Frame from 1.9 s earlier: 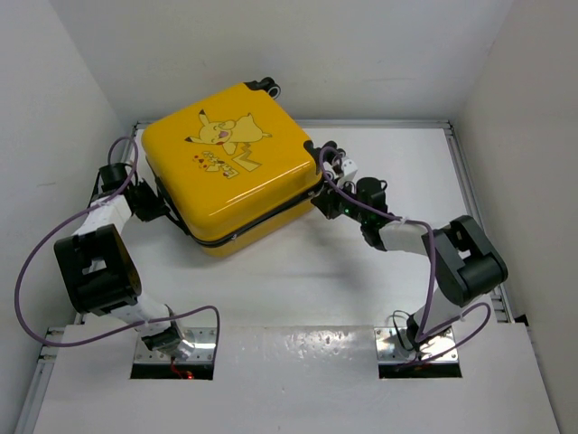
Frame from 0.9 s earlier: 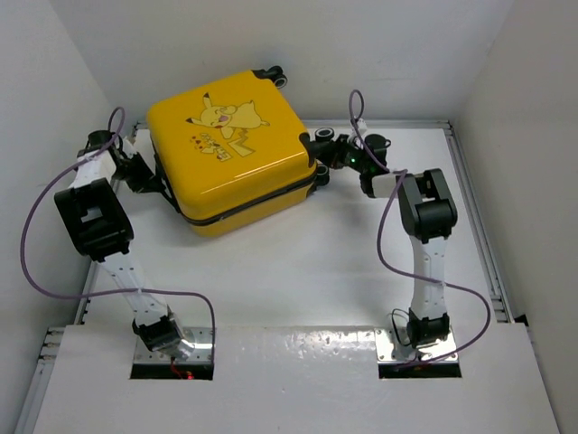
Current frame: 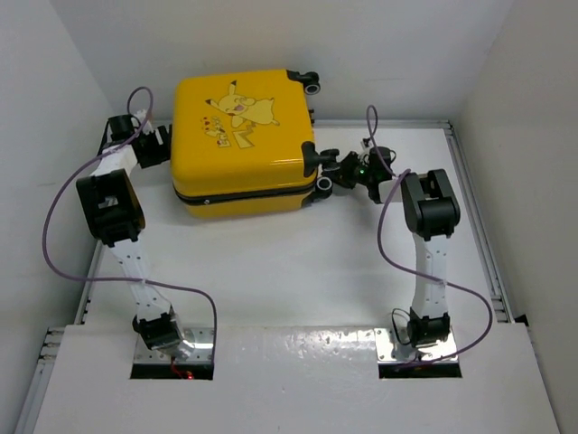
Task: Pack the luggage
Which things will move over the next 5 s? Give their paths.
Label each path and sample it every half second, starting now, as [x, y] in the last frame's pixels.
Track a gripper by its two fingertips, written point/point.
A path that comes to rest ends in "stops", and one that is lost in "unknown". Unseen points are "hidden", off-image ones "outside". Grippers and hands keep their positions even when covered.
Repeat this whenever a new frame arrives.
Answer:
yellow Pikachu suitcase: [245, 143] [246, 147] [248, 150] [249, 147] [250, 145] [242, 151] [235, 157] stops
robot's left gripper: [166, 160]/[183, 155] [128, 138]/[147, 121] [156, 230]/[173, 209] [195, 212]/[206, 197] [147, 178]/[164, 160] [156, 196]/[174, 178] [150, 208]/[172, 192] [137, 195]/[164, 183] [144, 205]/[169, 192] [141, 209]/[166, 195] [140, 215]/[164, 200]
robot's right gripper: [321, 175]/[323, 177] [291, 227]/[292, 228] [306, 226]/[309, 226] [363, 198]/[380, 198] [365, 126]/[376, 130] [332, 135]/[336, 140] [325, 178]/[331, 183] [326, 211]/[334, 207] [263, 219]/[276, 214] [269, 213]/[280, 209] [269, 207]/[279, 203]

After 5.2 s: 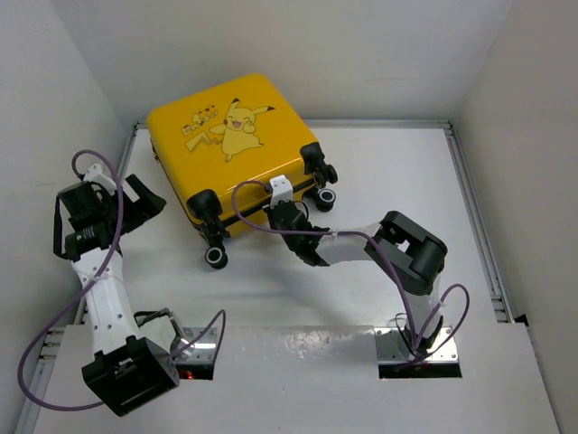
yellow Pikachu suitcase: [235, 157] [235, 157] [235, 157] [235, 157] [235, 157] [233, 156] [230, 150] [230, 141] [230, 141] [225, 142] [210, 146]
robot's left gripper: [140, 215]/[164, 200] [139, 216]/[164, 203] [181, 223]/[202, 217] [208, 240]/[226, 227] [219, 226]/[230, 218] [210, 223]/[218, 214] [203, 216]/[212, 207] [192, 204]/[205, 198] [187, 202]/[208, 198] [185, 197]/[210, 196] [131, 183]/[163, 174]
robot's right gripper: [272, 205]/[273, 204] [291, 198]/[292, 198] [290, 198]/[290, 198] [288, 199]/[288, 198] [290, 198]/[290, 198] [299, 201]/[299, 201] [326, 170]/[326, 170] [307, 130]/[307, 130] [300, 133]/[312, 136] [308, 178]/[313, 180] [285, 239]/[288, 240]

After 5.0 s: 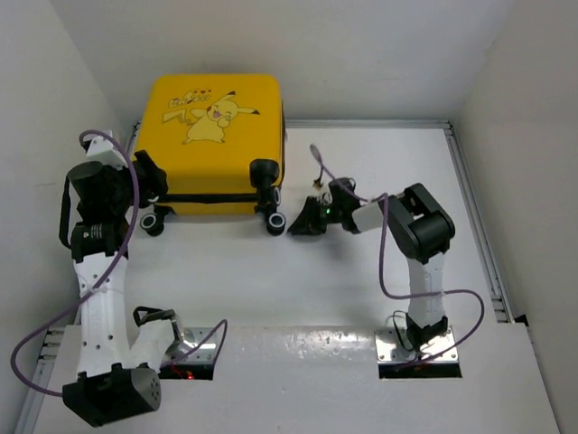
yellow Pikachu suitcase: [210, 146] [209, 146] [231, 148] [282, 164] [245, 166] [237, 166] stops
robot's left gripper: [132, 181]/[164, 172] [101, 109]/[119, 101] [164, 126]/[176, 122] [222, 130]/[240, 131] [132, 103]/[166, 119] [177, 213]/[194, 236] [183, 219]/[201, 241] [183, 218]/[203, 238] [180, 225]/[199, 243] [182, 231]/[194, 244] [182, 231]/[194, 244]
robot's right gripper: [288, 230]/[291, 231] [307, 222]/[310, 221] [349, 181]/[351, 181] [353, 195]/[356, 194] [252, 226]/[253, 221] [281, 210]/[289, 201] [291, 234]/[298, 228] [278, 223]/[285, 218] [277, 216]/[278, 216] [284, 216]/[284, 216] [288, 214]/[289, 214]

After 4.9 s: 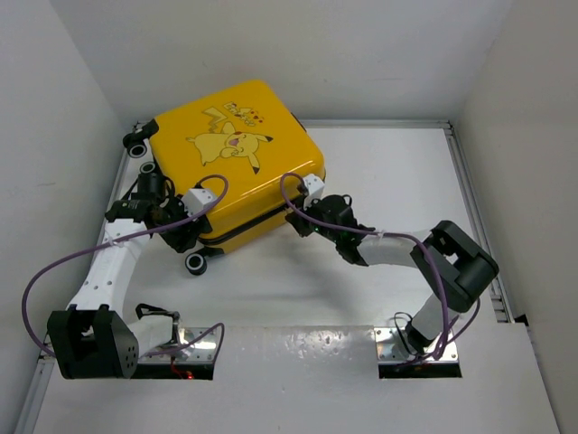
yellow Pikachu suitcase: [237, 166] [234, 163] [233, 153] [232, 141] [231, 141] [230, 141] [233, 156] [238, 187] [242, 201] stops
robot's left gripper: [182, 231]/[194, 244] [182, 231]/[193, 244] [173, 210]/[183, 221] [168, 199]/[178, 211] [169, 199]/[179, 210] [174, 198]/[193, 203] [178, 199]/[191, 215] [161, 226]/[173, 251] [133, 168]/[169, 187] [183, 220]/[183, 220] [211, 259]/[211, 259]
robot's right gripper: [287, 215]/[288, 215] [309, 204]/[309, 204] [324, 174]/[324, 174] [309, 132]/[309, 132] [294, 114]/[303, 113] [296, 134]/[302, 140] [307, 167]/[313, 175] [309, 226]/[319, 227] [333, 210]/[342, 210] [340, 171]/[346, 175] [337, 136]/[346, 141]

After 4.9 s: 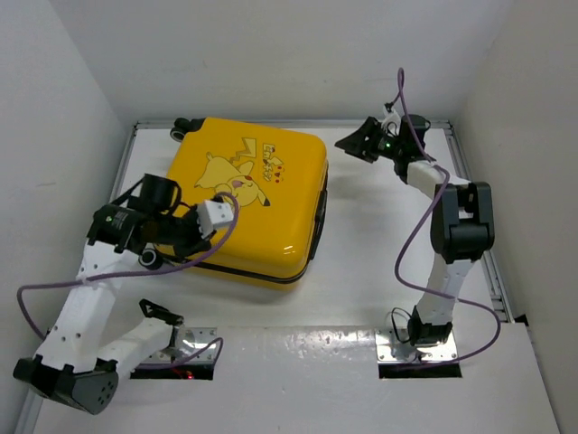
yellow Pikachu suitcase: [242, 201] [243, 189] [250, 168] [252, 163] [245, 167] [238, 180] [236, 191] [236, 191] [236, 191] [236, 191] [241, 182]
robot's left gripper: [212, 248]/[212, 248] [194, 269]/[194, 269] [177, 208]/[177, 208] [155, 201]/[157, 202] [149, 189]/[152, 190] [141, 199]/[144, 199] [150, 201]/[155, 200] [145, 197]/[153, 197] [141, 206]/[150, 206] [149, 210]/[157, 212] [174, 218]/[174, 218]
robot's right gripper: [337, 144]/[345, 150] [333, 141]/[343, 145] [342, 183]/[351, 182] [334, 170]/[339, 174] [320, 170]/[321, 174] [303, 216]/[305, 219] [335, 214]/[341, 214] [310, 256]/[319, 251] [285, 249]/[297, 241] [287, 240]/[288, 239] [287, 233]/[287, 232]

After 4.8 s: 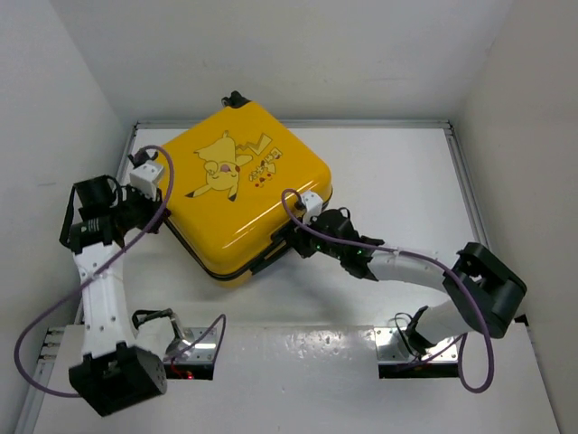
yellow Pikachu suitcase: [236, 191] [250, 167] [256, 164] stops
robot's left gripper: [171, 212]/[172, 212] [176, 182]/[176, 182] [217, 179]/[228, 199] [261, 240]/[265, 257] [287, 234]/[292, 248] [292, 232]/[297, 244] [302, 236]/[302, 236] [259, 253]/[259, 254] [283, 217]/[289, 240] [282, 220]/[290, 240] [286, 220]/[294, 238]
robot's right gripper: [287, 239]/[287, 238] [288, 218]/[289, 217] [296, 213]/[296, 212] [303, 209]/[303, 209] [305, 209]/[305, 209] [305, 209]/[305, 209] [310, 203]/[311, 203] [337, 194]/[337, 194] stops

